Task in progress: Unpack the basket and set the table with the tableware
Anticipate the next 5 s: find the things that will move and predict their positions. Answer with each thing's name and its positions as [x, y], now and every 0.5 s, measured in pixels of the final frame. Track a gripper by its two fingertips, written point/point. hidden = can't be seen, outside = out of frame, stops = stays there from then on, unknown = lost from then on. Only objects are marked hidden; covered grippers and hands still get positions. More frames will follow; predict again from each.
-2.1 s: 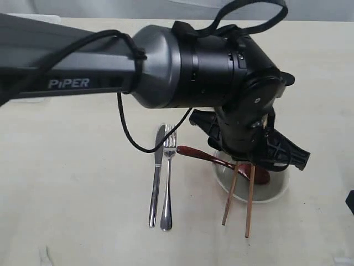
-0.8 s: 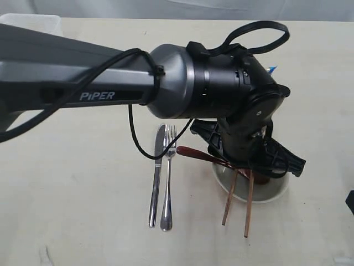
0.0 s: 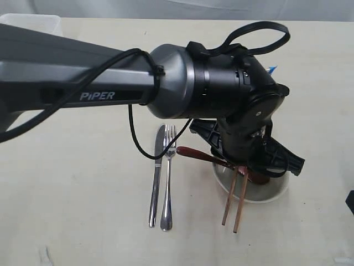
robot's left gripper: [236, 161]/[259, 171] [236, 161]/[259, 171] [241, 163]/[255, 169] [241, 163]/[255, 169] [233, 160]/[263, 172] [232, 141]/[267, 157] [254, 101]/[254, 101] [240, 37]/[240, 37] [140, 44]/[140, 44] outside outside

